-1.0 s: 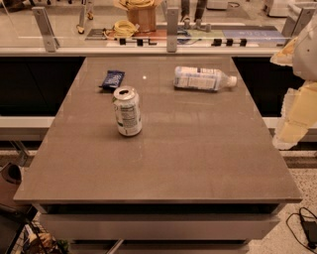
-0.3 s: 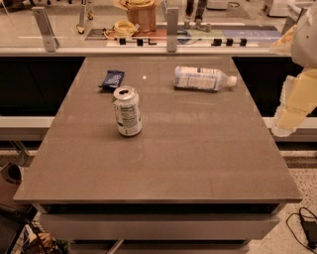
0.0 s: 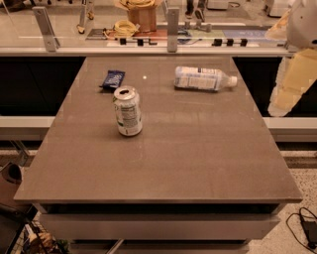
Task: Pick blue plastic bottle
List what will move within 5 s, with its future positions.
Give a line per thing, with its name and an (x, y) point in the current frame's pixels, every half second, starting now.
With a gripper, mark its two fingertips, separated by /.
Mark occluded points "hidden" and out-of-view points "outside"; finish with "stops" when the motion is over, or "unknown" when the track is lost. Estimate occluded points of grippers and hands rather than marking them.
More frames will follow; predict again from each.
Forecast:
robot gripper: (276, 113)/(266, 36) (262, 95)/(255, 27) (246, 88)/(244, 28) (232, 86)/(236, 29) (221, 83)/(228, 30) (212, 84)/(219, 34) (208, 89)/(213, 44) (205, 93)/(211, 51) (201, 95)/(206, 56) (201, 93)/(205, 64) (202, 91)/(205, 75)

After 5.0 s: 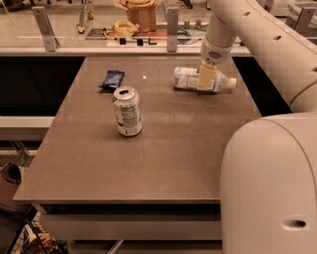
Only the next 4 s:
clear plastic bottle with blue-white label: (202, 80) (202, 80) (202, 80) (203, 76) (209, 66) (212, 51) (215, 36) (217, 24) (218, 11)
robot gripper: (202, 91)/(205, 75) (201, 90)/(204, 76) (201, 90)/(204, 76) (202, 86)/(205, 72) (208, 78)/(211, 63) (211, 63)/(213, 48) (213, 49)/(216, 33) (215, 37)/(218, 21) (216, 26)/(219, 8)

